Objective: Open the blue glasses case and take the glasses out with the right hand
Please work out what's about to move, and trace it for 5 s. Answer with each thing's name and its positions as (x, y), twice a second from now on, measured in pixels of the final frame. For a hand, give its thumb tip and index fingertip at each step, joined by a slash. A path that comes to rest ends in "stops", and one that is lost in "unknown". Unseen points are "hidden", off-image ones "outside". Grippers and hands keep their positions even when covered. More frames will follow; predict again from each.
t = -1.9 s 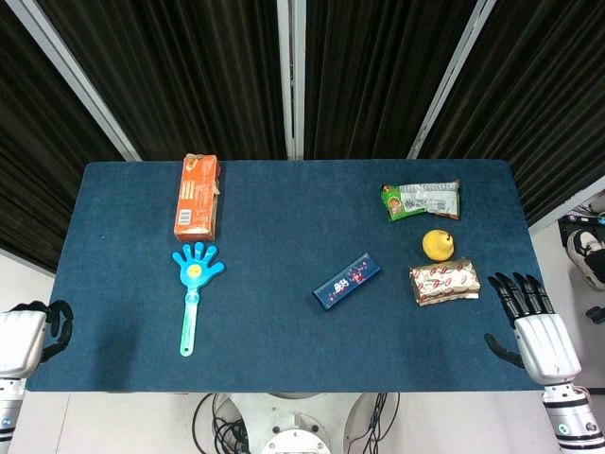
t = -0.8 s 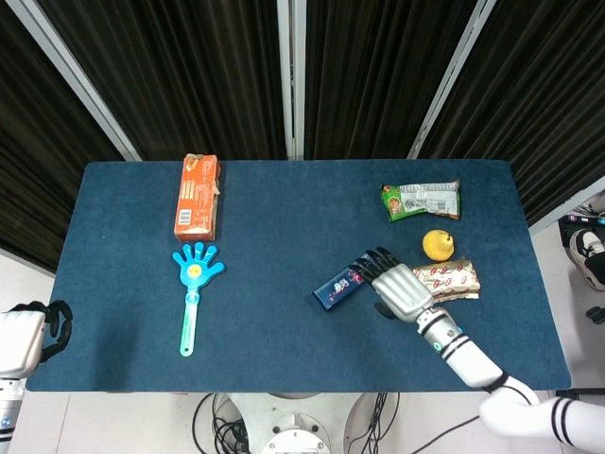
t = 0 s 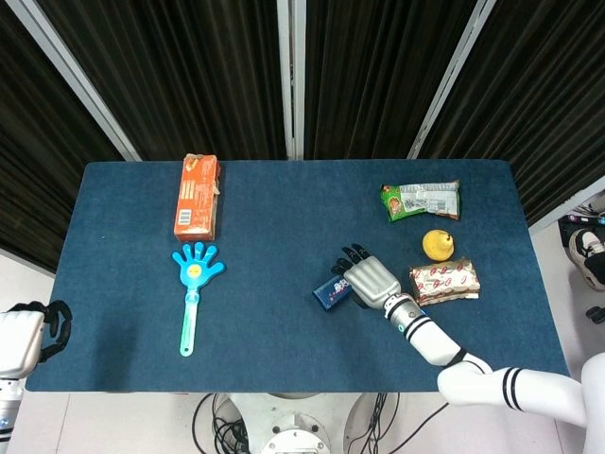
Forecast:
blue glasses case: (347, 281) (347, 281) (345, 280) (347, 279) (346, 276) (343, 273) (341, 272) (341, 272) (325, 278) (311, 289) (306, 294)
thin-rimmed glasses: hidden hidden hidden hidden (352, 278) (352, 278) (352, 278) (352, 278) (336, 285) (316, 299) (309, 307)
right robot hand: (354, 295)/(333, 270) (354, 294)/(334, 271) (352, 292)/(331, 270) (352, 288)/(334, 265) (341, 281)/(320, 253) (338, 276)/(315, 243) (365, 277)/(344, 242) (396, 280)/(378, 245) (374, 286)/(355, 256) (362, 315)/(336, 288) (337, 342)/(305, 323)

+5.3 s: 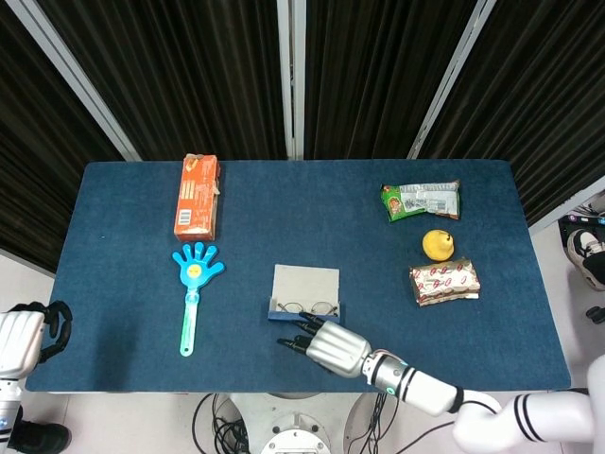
blue glasses case: (305, 294) (317, 287) (336, 277) (345, 276) (345, 276) (317, 282) (316, 276) stops
thin-rimmed glasses: (308, 308) hidden hidden (333, 272) (333, 272) (310, 268) (309, 264) stops
right robot hand: (313, 354)/(278, 340) (295, 318)/(266, 305) (311, 281)/(287, 259) (331, 269)/(309, 243) (316, 270)/(293, 247) (291, 261)/(268, 232) (309, 263)/(293, 238) (315, 260)/(303, 241) (313, 259)/(302, 241) stops

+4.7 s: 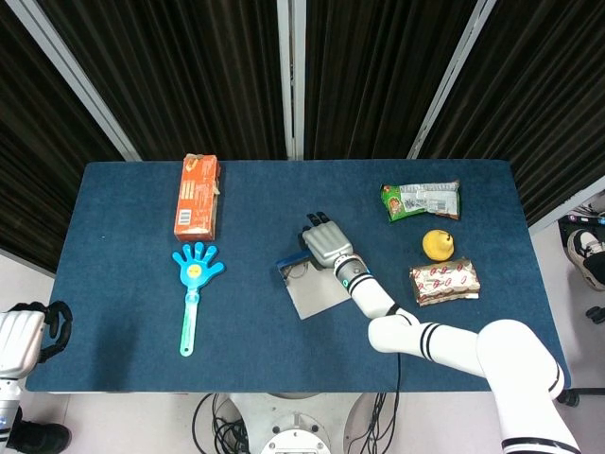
thin-rimmed glasses: (310, 264) (309, 258) (313, 263) (318, 268) (321, 274) (326, 291) (329, 311) stops
right robot hand: (312, 258)/(301, 240) (310, 253)/(299, 236) (312, 254)/(303, 239) (314, 254)/(305, 239) (315, 252)/(305, 238) (314, 251)/(305, 236) (312, 258)/(296, 230) (322, 291)/(304, 264) (330, 308)/(318, 295) (330, 307)/(324, 303) (330, 308)/(325, 304)

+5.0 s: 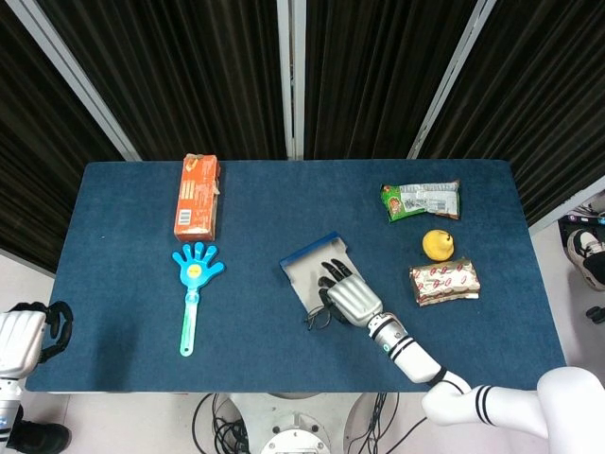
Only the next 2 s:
thin-rimmed glasses: (330, 312) (325, 312) (289, 322) (267, 327) (267, 324)
right robot hand: (330, 308)/(325, 304) (324, 309)/(319, 304) (288, 316)/(277, 308) (308, 311)/(289, 289) (372, 296)/(344, 255)

